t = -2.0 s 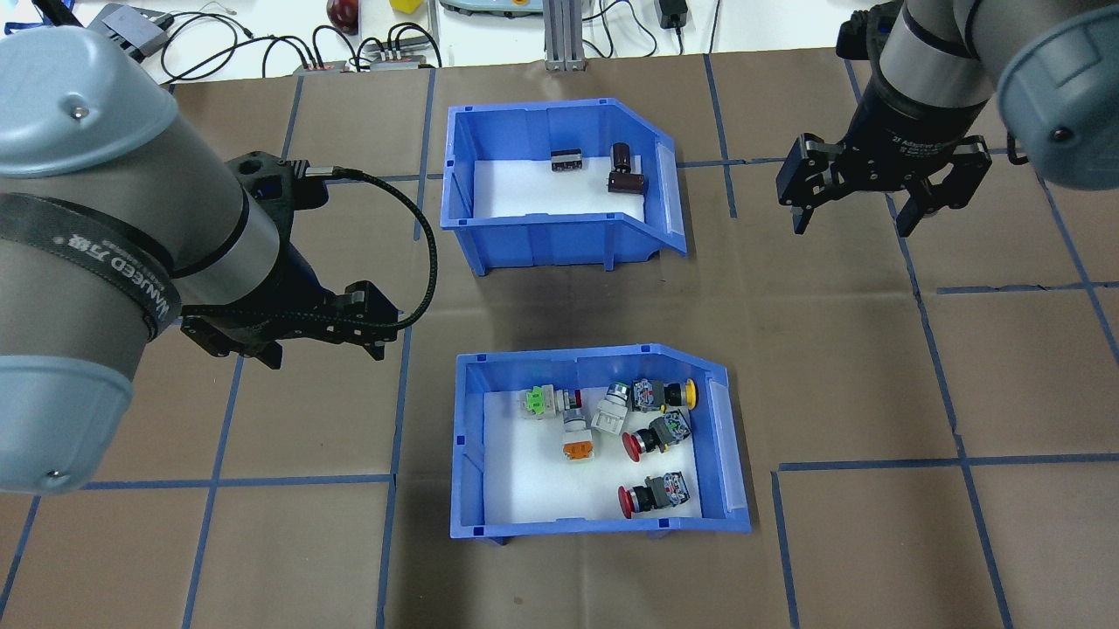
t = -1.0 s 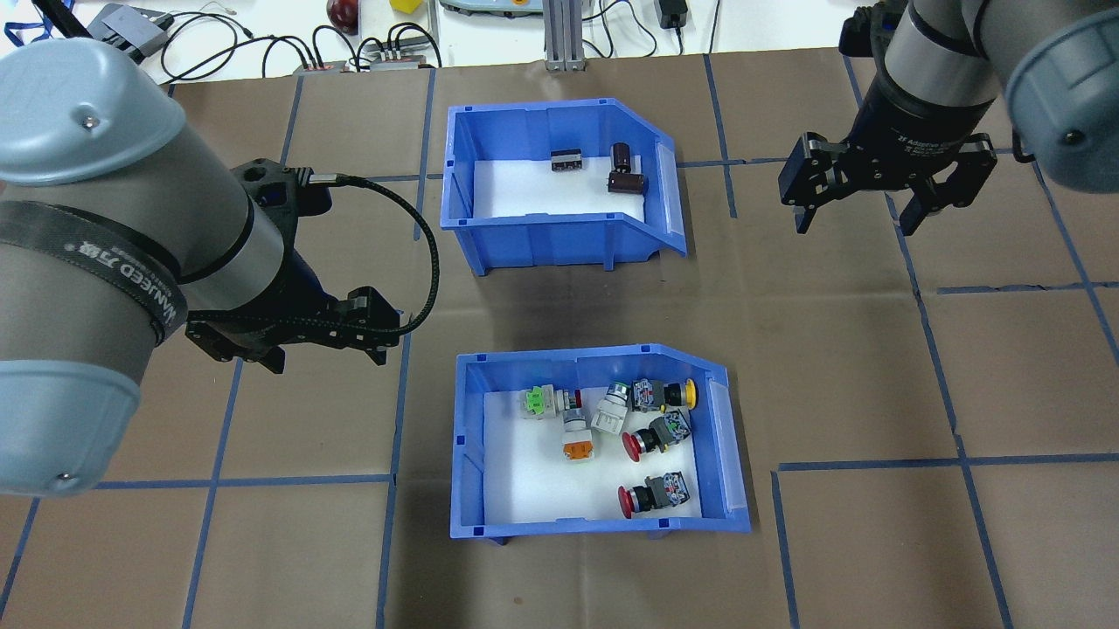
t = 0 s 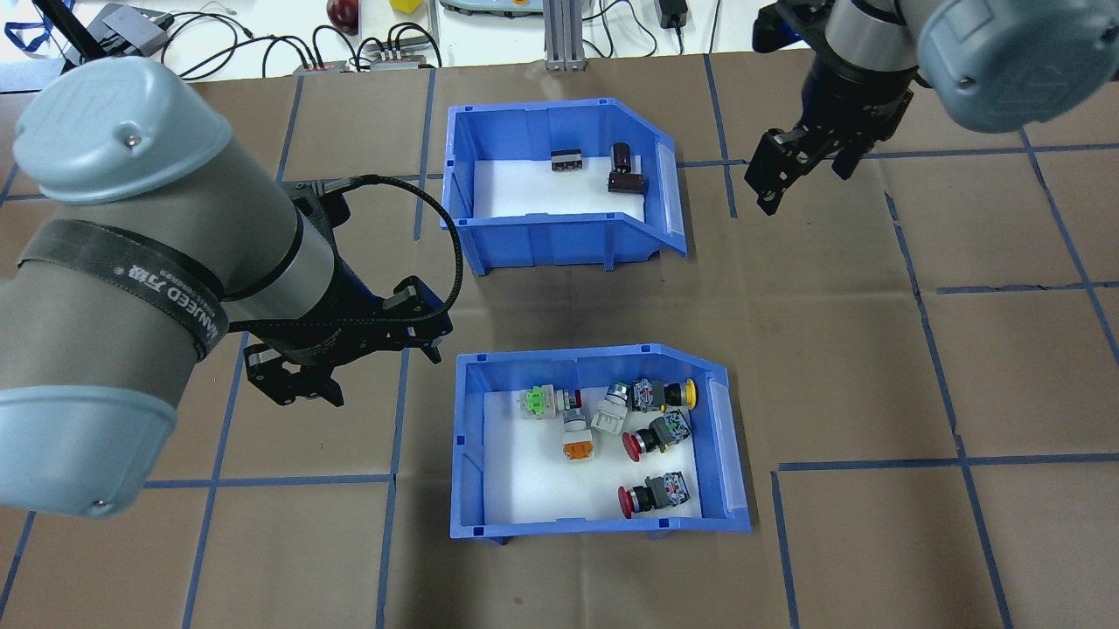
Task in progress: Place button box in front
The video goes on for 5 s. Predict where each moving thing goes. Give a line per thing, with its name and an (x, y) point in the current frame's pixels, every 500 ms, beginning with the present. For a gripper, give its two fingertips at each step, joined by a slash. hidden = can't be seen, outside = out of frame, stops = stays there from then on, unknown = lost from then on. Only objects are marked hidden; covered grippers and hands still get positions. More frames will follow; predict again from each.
blue bin with push buttons: (598, 442) (598, 442) (598, 442) (598, 442) (598, 442) (598, 442) (598, 442) (600, 447) (591, 418) (568, 327) (580, 228)
blue bin with black capacitors: (561, 185) (561, 185) (561, 185) (561, 185) (561, 185) (561, 185) (578, 157) (648, 118) (777, 110) (882, 141) (931, 186)
robot's left gripper: (342, 394)/(431, 356) (355, 421)/(440, 369) (431, 572)/(488, 486) (498, 611)/(523, 515) (534, 571)/(539, 483) (543, 551)/(547, 485) (556, 547)/(558, 518) (592, 545)/(592, 544) (583, 504)/(583, 503) (555, 399)/(555, 399) (569, 282)/(569, 282)
robot's right gripper: (766, 208)/(836, 176) (667, 184)/(707, 133) (573, 195)/(594, 138) (524, 238)/(533, 182) (528, 259)/(533, 222) (543, 241)/(543, 238) (551, 203)/(552, 201) (626, 154)/(626, 152) (773, 146)/(772, 144) (891, 176)/(890, 174) (944, 231)/(944, 228)

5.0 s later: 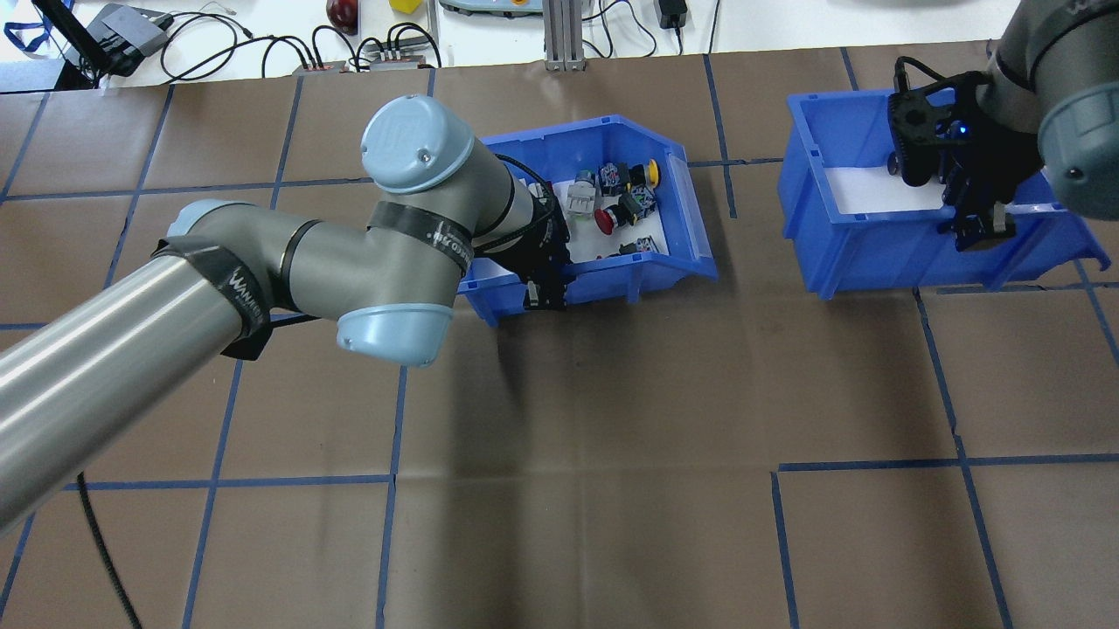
blue bin with push buttons: (582, 218) (607, 194) (610, 187) (607, 190) (594, 199) stops
blue bin with black capacitors: (934, 190) (937, 205) (937, 208) (940, 213) (940, 230) (924, 271) (892, 329) (828, 351) (754, 368) (678, 378) (656, 388)
robot's left gripper: (574, 277)/(574, 277) (598, 246)/(598, 246) (600, 241)/(601, 238) (597, 254)/(599, 230) (552, 263)/(560, 201) (505, 253)/(525, 184) (381, 300)/(450, 244) (266, 307)/(367, 292) (266, 299)/(363, 310) stops
robot's right gripper: (946, 234)/(945, 231) (950, 251)/(949, 248) (948, 256)/(947, 253) (951, 262)/(950, 259) (949, 279)/(948, 276) (943, 328)/(942, 325) (910, 392)/(909, 389) (833, 416)/(833, 412) (752, 444)/(752, 439) (668, 452)/(668, 448) (641, 464)/(641, 459)

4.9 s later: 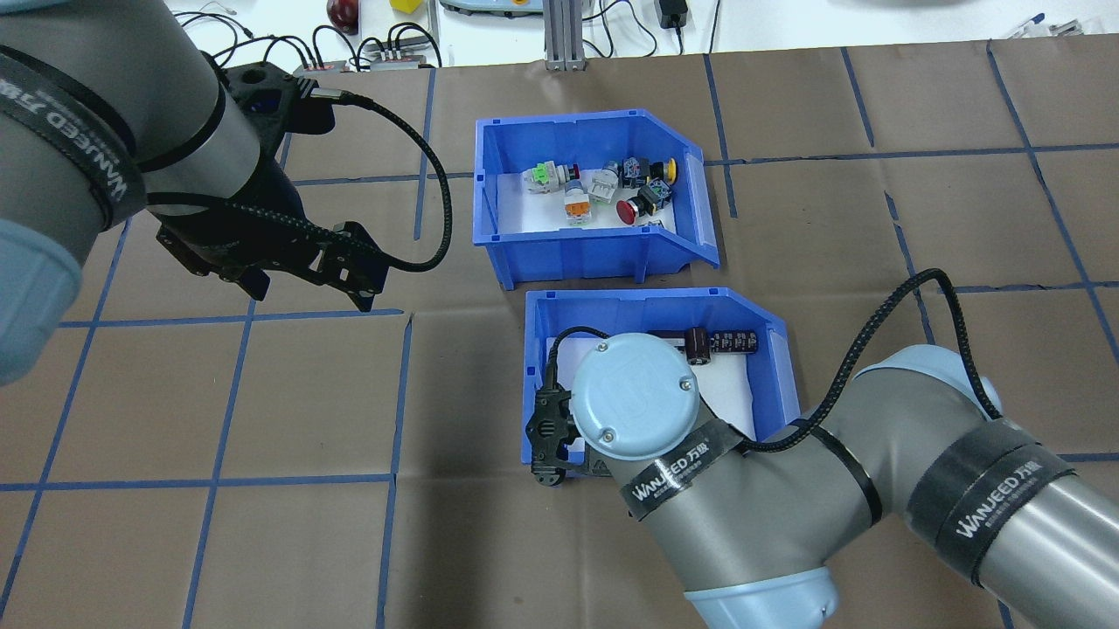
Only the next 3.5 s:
blue bin with black capacitors: (659, 384) (644, 402) stops
robot's right gripper: (644, 460)/(644, 455) (627, 514)/(627, 440) (627, 508)/(629, 425) (667, 477)/(675, 385) (753, 343)/(791, 260) (833, 237)/(921, 191) (823, 195)/(924, 191) (792, 179)/(889, 181)

